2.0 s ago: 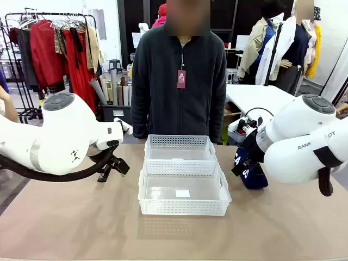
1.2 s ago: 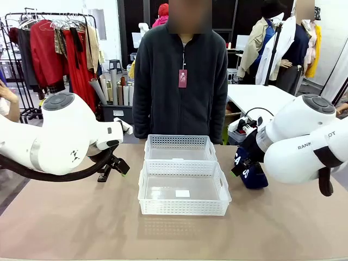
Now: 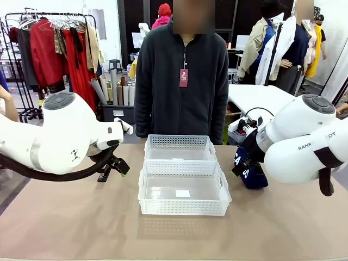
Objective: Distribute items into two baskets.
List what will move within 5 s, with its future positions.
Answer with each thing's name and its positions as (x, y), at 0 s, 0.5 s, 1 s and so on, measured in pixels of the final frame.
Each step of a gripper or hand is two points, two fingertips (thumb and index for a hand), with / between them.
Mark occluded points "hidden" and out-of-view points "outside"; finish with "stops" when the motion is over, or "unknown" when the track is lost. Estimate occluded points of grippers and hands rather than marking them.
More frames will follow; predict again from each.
robot's left gripper: (125, 175)/(106, 164) (127, 168)/(108, 158) (126, 159)/(108, 150) (127, 160)/(108, 151) (130, 156)/(111, 148) (137, 127)/(118, 126) (134, 113)/(115, 116) (137, 115)/(119, 118) (151, 88)/(136, 104) (140, 68)/(130, 91) (134, 57)/(129, 84)
robot's right gripper: (248, 162)/(233, 174) (257, 157)/(239, 171) (257, 161)/(238, 176) (260, 160)/(241, 175) (248, 157)/(228, 167) (237, 138)/(218, 137) (242, 127)/(224, 121) (240, 129)/(222, 123) (230, 116)/(217, 95) (235, 93)/(228, 66) (245, 88)/(243, 58)

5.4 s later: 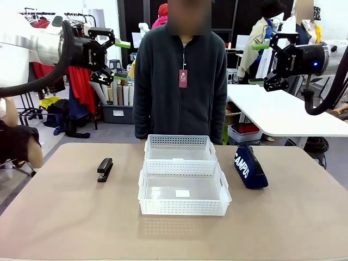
hand on the right: outside outside outside (232, 117)/(238, 117) (240, 120)/(251, 134) (242, 122)/(252, 138) (239, 121)/(247, 137) (236, 120)/(244, 135) (233, 120)/(242, 135) stops
robot's right gripper: (249, 80)/(252, 48) (250, 71)/(255, 37) (250, 72)/(254, 39) (250, 72)/(254, 39) (250, 72)/(254, 39) (250, 72)/(254, 39) (250, 72)/(254, 39) (250, 72)/(254, 39) (249, 78)/(247, 47) (260, 91)/(241, 74) (286, 114)/(260, 106)

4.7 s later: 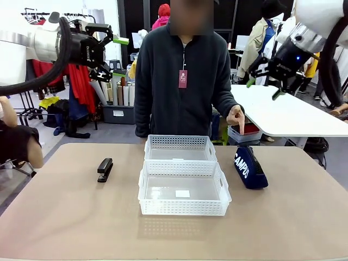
navy CAMPUS pencil case: (251, 168) (251, 168) (251, 168) (251, 168) (251, 168) (251, 168) (251, 168) (252, 168) (252, 154) (249, 130) (243, 105)
hand on the right: (233, 120)/(242, 135) (233, 120)/(243, 136) (233, 121)/(243, 136) (233, 121)/(243, 136) (233, 121)/(242, 136) (232, 122)/(242, 137) (232, 122)/(241, 138) (232, 121)/(240, 137) outside outside (212, 149)/(214, 156)
robot's right gripper: (274, 100)/(250, 88) (287, 116)/(260, 109) (292, 125)/(264, 122) (287, 140)/(261, 142) (273, 148)/(249, 146) (269, 157)/(246, 153) (269, 166)/(247, 163) (262, 166)/(252, 165) (257, 156)/(254, 156) (254, 128)/(251, 127) (248, 97)/(245, 97)

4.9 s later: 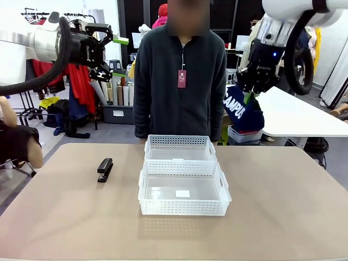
navy CAMPUS pencil case: (244, 108) (242, 91) (241, 91) (241, 91) (241, 91) (241, 91) (241, 91) (239, 92) (229, 92) (213, 99) (200, 106)
hand on the left: (146, 148)/(144, 155) (147, 147)/(144, 154) (147, 147)/(144, 154) (146, 147)/(144, 154) (144, 148)/(141, 155) (141, 147)/(136, 155) (142, 147)/(137, 155) (145, 146)/(142, 153) (146, 145)/(143, 152) (146, 145)/(143, 152) (148, 140)/(144, 145)
hand on the right: (212, 150)/(214, 156) (212, 149)/(214, 156) (212, 149)/(214, 156) (213, 143)/(219, 149) (201, 99)/(202, 110) (191, 111)/(194, 133) (192, 112)/(194, 134) (192, 112)/(194, 133) (193, 112)/(194, 132) (194, 115)/(195, 131) (196, 120)/(197, 131)
robot's right gripper: (249, 102)/(246, 102) (248, 85)/(245, 85) (247, 86)/(244, 85) (247, 86)/(244, 85) (247, 86)/(244, 85) (247, 86)/(244, 85) (247, 86)/(244, 85) (245, 87)/(242, 86) (239, 83)/(237, 83) (220, 90)/(219, 91) (209, 101)/(209, 102)

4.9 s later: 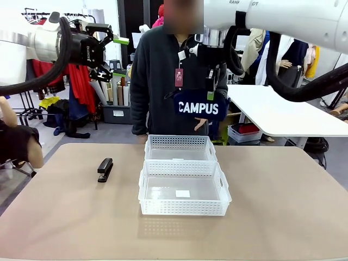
navy CAMPUS pencil case: (200, 105) (197, 112) (194, 120) (194, 122) (194, 122) (194, 122) (194, 122) (194, 122) (193, 124) (188, 132) (185, 141)
hand on the left: (146, 144)/(143, 151) (156, 122)/(147, 123) (166, 100)/(152, 94) (167, 94)/(152, 89) (164, 102)/(156, 105) (161, 118)/(165, 129) (161, 122)/(165, 135) (161, 123)/(163, 136) (160, 120)/(161, 134) (161, 119)/(160, 132) (160, 119)/(159, 130)
hand on the right: (195, 118)/(195, 130) (202, 128)/(204, 136) (209, 138)/(212, 142) (210, 142)/(214, 146) (210, 143)/(213, 149) (209, 144)/(212, 150) outside outside outside (210, 144)/(214, 149) (211, 143)/(215, 148)
robot's right gripper: (211, 99)/(210, 100) (206, 108)/(206, 109) (203, 114)/(203, 115) (203, 115)/(203, 116) (203, 115)/(203, 116) (203, 115)/(203, 116) (203, 115)/(203, 116) (203, 115)/(203, 116) (203, 116)/(203, 117) (198, 127)/(198, 128) (194, 136)/(193, 137)

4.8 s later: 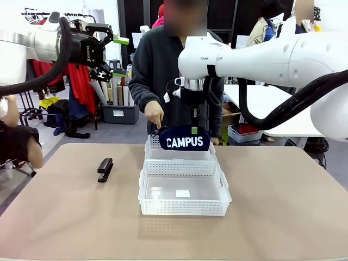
navy CAMPUS pencil case: (184, 139) (185, 143) (185, 148) (186, 153) stops
hand on the left: (160, 119)/(159, 130) (161, 119)/(159, 130) (161, 118)/(159, 131) (161, 118)/(159, 131) (155, 119)/(154, 123) (146, 136)/(143, 142) outside outside outside outside outside
robot's right gripper: (194, 132)/(194, 133) (193, 141)/(193, 142) (196, 146)/(196, 147) (196, 147)/(196, 150) (196, 138)/(196, 146) (195, 130)/(194, 140) (195, 128)/(194, 137) (195, 129)/(193, 138) (203, 113)/(197, 118) (220, 104)/(211, 102) (237, 91)/(223, 84)

